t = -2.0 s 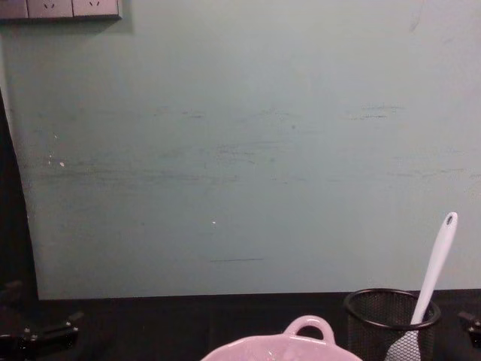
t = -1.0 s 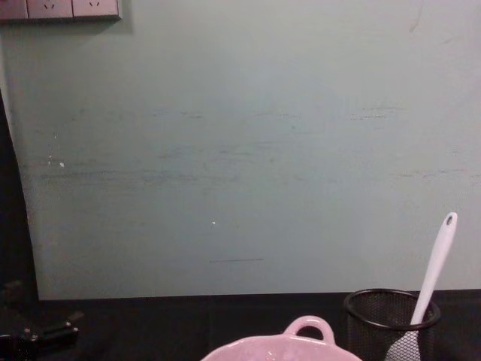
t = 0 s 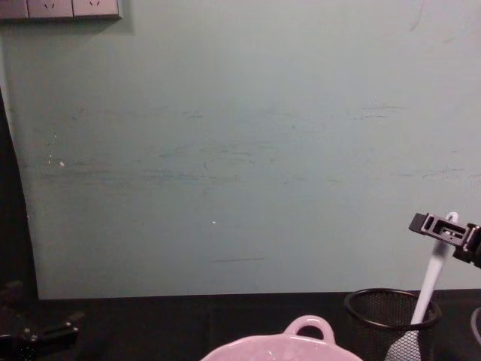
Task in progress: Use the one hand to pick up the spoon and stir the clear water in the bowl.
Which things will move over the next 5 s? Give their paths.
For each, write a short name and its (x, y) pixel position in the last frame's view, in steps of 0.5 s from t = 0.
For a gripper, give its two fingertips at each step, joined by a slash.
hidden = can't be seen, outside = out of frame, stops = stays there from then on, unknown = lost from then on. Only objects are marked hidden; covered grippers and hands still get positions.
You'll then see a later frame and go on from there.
white silicone spatula: (423, 301) (422, 295) (421, 289) (420, 253) (406, 188) (404, 187) (387, 190) (332, 210) (262, 273) (245, 306) (273, 291)
robot's right gripper: (417, 222)/(461, 247) (425, 228)/(451, 242) (436, 229)/(443, 232) (427, 174)/(434, 175) (401, 103)/(407, 103) (399, 100)/(406, 100) (400, 101)/(407, 101) (318, 107)/(325, 107) (249, 178)/(257, 177) (238, 220)/(246, 218) (265, 207)/(272, 206)

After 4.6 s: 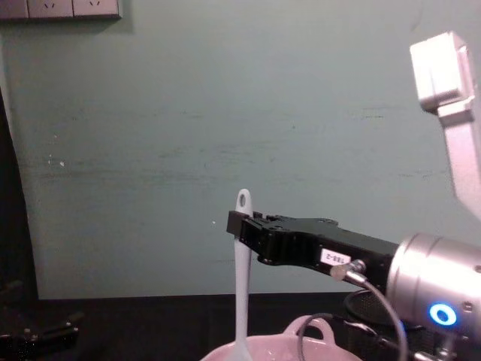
white silicone spatula: (241, 310) (280, 286) (303, 303) (261, 307) (261, 294) (269, 296) (256, 313) (256, 298) (295, 290) (291, 300) (242, 299)
robot's right gripper: (235, 220)/(243, 219) (279, 205)/(286, 205) (306, 215)/(313, 214) (245, 223)/(253, 222) (249, 209)/(257, 208) (299, 199)/(306, 198) (251, 221)/(259, 219) (225, 214)/(233, 213) (304, 203)/(311, 202) (293, 217)/(301, 216) (223, 205)/(232, 204)

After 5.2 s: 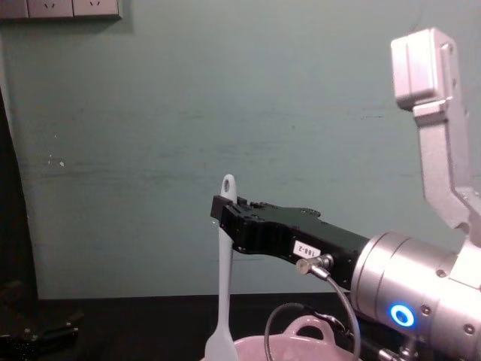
white silicone spatula: (224, 294) (276, 285) (258, 295) (239, 304) (255, 299) (299, 294) (293, 302) (248, 305) (281, 294) (307, 302) (254, 319)
robot's right gripper: (219, 204)/(227, 203) (272, 204)/(280, 203) (312, 207)/(320, 206) (244, 216)/(252, 215) (241, 212)/(249, 212) (313, 205)/(321, 205) (267, 227)/(275, 226) (205, 223)/(214, 221) (277, 213)/(285, 212) (319, 207)/(327, 206) (232, 232)/(241, 230)

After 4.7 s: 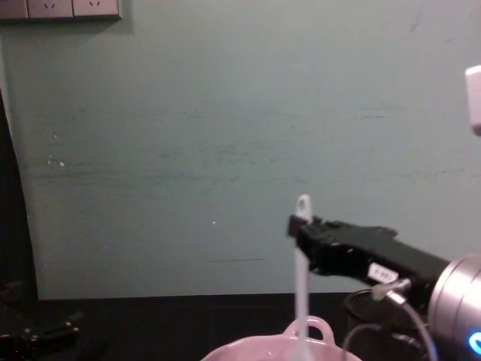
white silicone spatula: (302, 312) (222, 323) (276, 303) (308, 300) (310, 291) (319, 236) (328, 182) (377, 172) (387, 219) (391, 271) (404, 283)
black mesh utensil holder: (392, 336) (392, 336) (392, 336) (392, 336) (392, 336) (392, 336) (392, 336) (392, 336) (392, 336) (404, 337) (404, 338)
robot's right gripper: (292, 224)/(300, 223) (211, 226)/(219, 225) (238, 227)/(246, 226) (316, 207)/(324, 206) (261, 234)/(269, 232) (222, 208)/(231, 206) (306, 93)/(314, 93) (380, 76)/(388, 76) (382, 132)/(390, 131) (381, 191)/(389, 191) (401, 205)/(409, 205)

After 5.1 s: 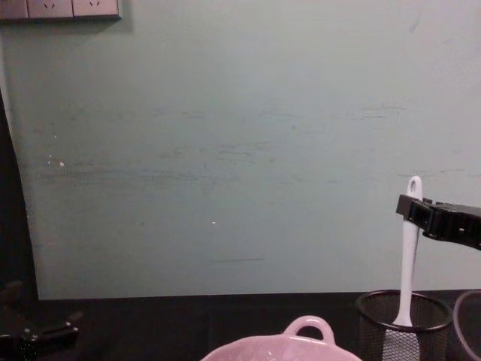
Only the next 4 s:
white silicone spatula: (407, 284) (406, 287) (411, 294) (424, 298) (436, 302) stops
robot's right gripper: (404, 203)/(412, 203) (412, 206)/(420, 207) (420, 219)/(427, 221) (436, 216)/(465, 226) (458, 208)/outside outside outside (466, 307)/outside (466, 310)/outside

